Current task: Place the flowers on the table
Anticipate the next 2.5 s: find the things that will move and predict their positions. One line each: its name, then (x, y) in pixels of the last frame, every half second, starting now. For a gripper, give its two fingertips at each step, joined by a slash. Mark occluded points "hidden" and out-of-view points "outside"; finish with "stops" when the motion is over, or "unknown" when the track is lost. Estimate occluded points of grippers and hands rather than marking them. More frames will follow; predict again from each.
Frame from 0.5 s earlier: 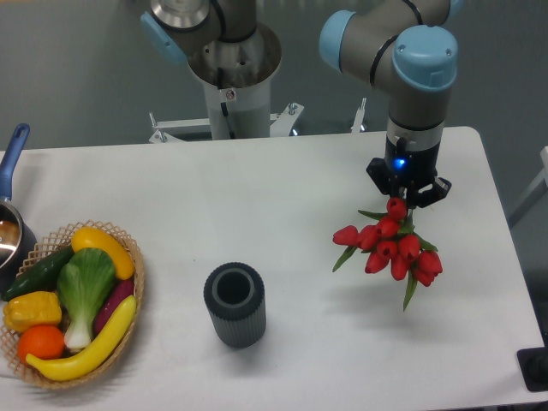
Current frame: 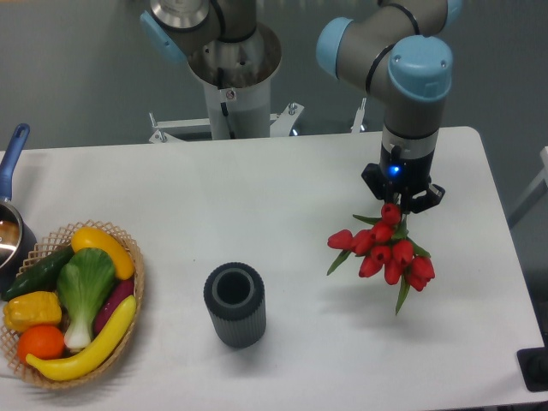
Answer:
red tulip bouquet: (387, 247) (361, 265) (352, 279) stops
black robot gripper: (396, 211)/(406, 213) (377, 234)/(386, 236) (358, 241)/(379, 248) (371, 230)/(403, 243) (384, 220)/(427, 238) (395, 212)/(445, 234)

